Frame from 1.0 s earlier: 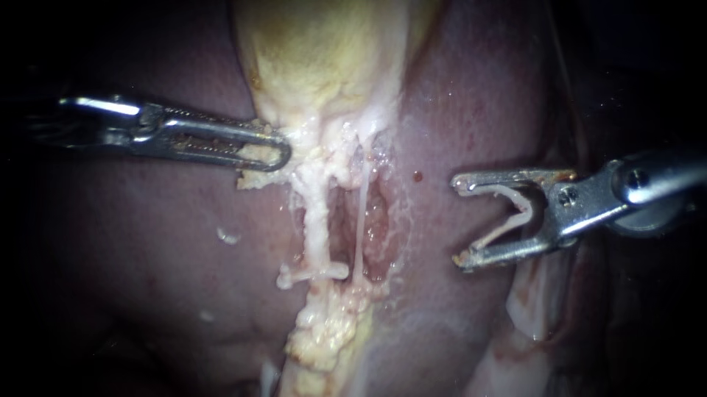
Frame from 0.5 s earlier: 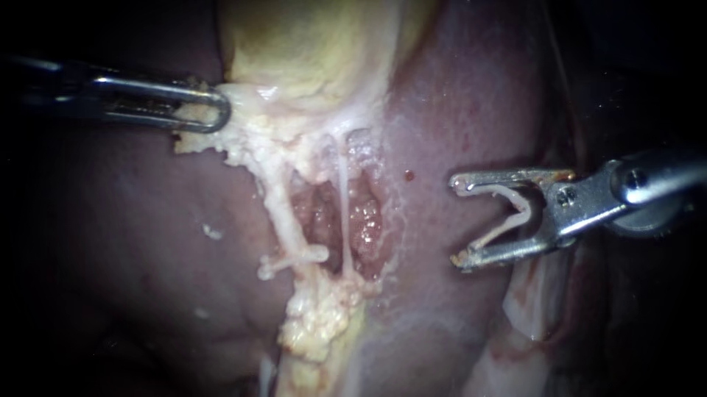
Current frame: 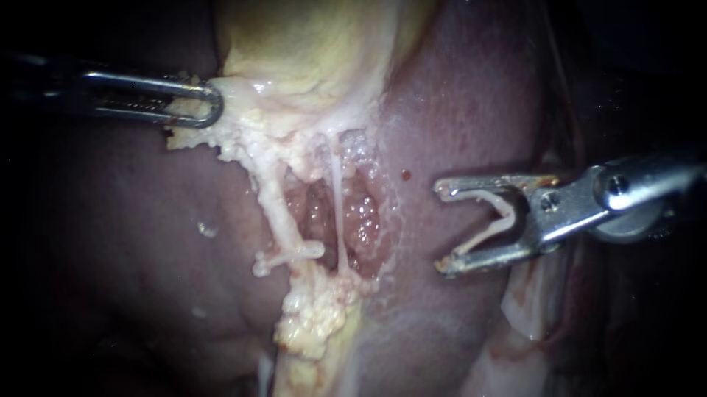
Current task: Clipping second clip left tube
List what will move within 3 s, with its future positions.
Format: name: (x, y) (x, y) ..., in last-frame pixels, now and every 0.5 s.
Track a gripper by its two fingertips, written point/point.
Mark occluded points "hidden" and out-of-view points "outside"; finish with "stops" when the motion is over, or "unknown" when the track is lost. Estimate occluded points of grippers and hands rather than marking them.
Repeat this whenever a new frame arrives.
white polymer clip: (482, 225) (414, 240) (380, 239) (353, 242) (327, 249) (294, 265) (286, 304)
white polymer clip: (288, 257) (291, 258) (292, 260) (293, 260) (292, 260) (287, 268) (282, 299)
left gripper: (222, 104)/(218, 110) (225, 107)/(221, 114) (228, 109)/(224, 115) (230, 111)/(226, 117) (232, 111)/(228, 118) (234, 113)/(229, 119) (232, 120)/(228, 126)
right gripper: (436, 187)/(439, 268) (376, 213)/(370, 282) (342, 217)/(341, 277) (316, 221)/(316, 280) (287, 227)/(291, 287) (251, 244)/(258, 303) (242, 283)/(249, 346)

